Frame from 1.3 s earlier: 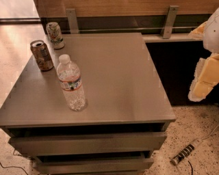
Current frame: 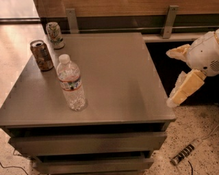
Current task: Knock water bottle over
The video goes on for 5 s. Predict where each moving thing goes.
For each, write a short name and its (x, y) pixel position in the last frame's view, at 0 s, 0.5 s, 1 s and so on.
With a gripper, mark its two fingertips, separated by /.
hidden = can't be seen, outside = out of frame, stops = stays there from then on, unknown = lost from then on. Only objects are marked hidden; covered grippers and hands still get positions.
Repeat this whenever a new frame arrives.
robot gripper: (167, 53)/(170, 105) (150, 55)/(151, 106) (129, 50)/(130, 102) (123, 51)/(123, 100) (114, 53)/(111, 101) (103, 56)/(98, 103) (91, 58)/(85, 105) (85, 59)/(79, 106) (79, 63)/(74, 100) (73, 69)/(69, 92) (72, 69)/(69, 86)

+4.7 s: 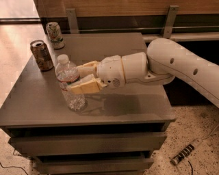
clear plastic water bottle: (70, 83) (73, 80) (76, 76) (79, 74) (81, 74) (84, 74) (86, 80) (86, 85) (87, 92) stops
robot gripper: (71, 71)/(68, 89) (73, 68)/(70, 85) (74, 65)/(73, 81) (76, 64)/(75, 78) (78, 65)/(77, 79) (81, 67)/(79, 79) (81, 73)/(79, 85) (83, 79)/(81, 91) (82, 86)/(80, 99) stops

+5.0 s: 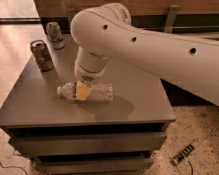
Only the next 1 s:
robot gripper: (82, 86)/(80, 99) (83, 81)/(81, 99) (84, 71)/(80, 106)

